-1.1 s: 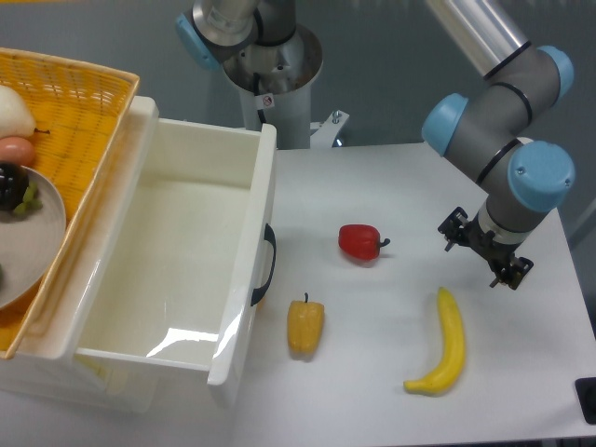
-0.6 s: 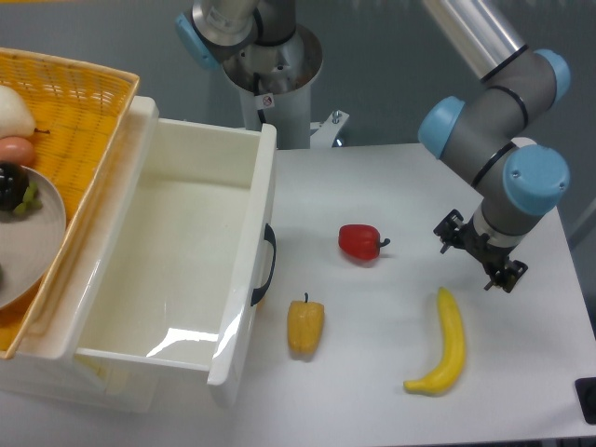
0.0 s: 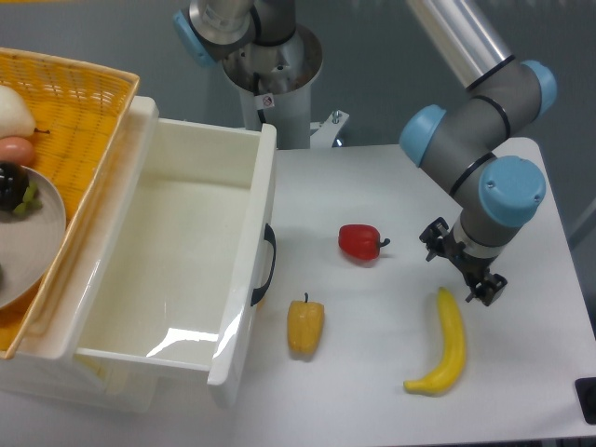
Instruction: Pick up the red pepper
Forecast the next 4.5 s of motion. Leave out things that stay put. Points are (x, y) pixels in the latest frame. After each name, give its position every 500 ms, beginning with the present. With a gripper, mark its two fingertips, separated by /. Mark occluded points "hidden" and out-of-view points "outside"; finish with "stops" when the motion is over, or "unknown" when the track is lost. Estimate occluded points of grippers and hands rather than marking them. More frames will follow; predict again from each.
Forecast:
red pepper: (360, 242) (360, 242) (360, 242) (360, 242) (360, 242) (360, 242) (360, 242) (364, 244) (393, 246) (437, 253)
gripper: (469, 298)/(431, 261) (444, 286)/(420, 242) (396, 270)/(383, 224) (377, 264)/(368, 219) (369, 263)/(362, 218) (365, 265)/(359, 221) (363, 266)/(357, 224) (364, 260)/(360, 232) (394, 261)/(389, 240) (448, 266)/(436, 246)

